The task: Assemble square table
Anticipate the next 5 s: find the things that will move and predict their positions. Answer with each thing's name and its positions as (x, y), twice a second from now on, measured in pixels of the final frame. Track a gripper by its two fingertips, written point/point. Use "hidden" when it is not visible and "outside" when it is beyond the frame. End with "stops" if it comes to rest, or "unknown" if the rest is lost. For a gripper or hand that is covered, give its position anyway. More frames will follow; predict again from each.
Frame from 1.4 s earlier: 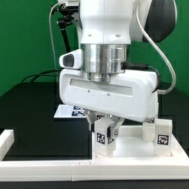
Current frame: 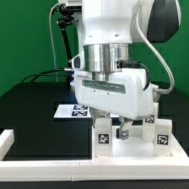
gripper: (100, 130)/(121, 138) (90, 133)/(123, 136) (95, 134)/(117, 136) (98, 134)/(107, 137) (104, 133)/(102, 137) (103, 132)/(109, 139) (98, 133)/(120, 139) (89, 134)/(122, 136) (98, 135)/(111, 137) (102, 133)/(106, 138) (104, 134)/(101, 139)

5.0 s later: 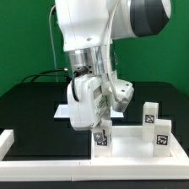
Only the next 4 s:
gripper: (104, 134)/(101, 139) (103, 132)/(118, 142) (91, 134)/(119, 139) (83, 136)/(114, 139) (93, 136)/(104, 139) (98, 136)/(102, 141) (103, 135)/(98, 141) (104, 134)/(97, 140) (115, 118)/(102, 128)

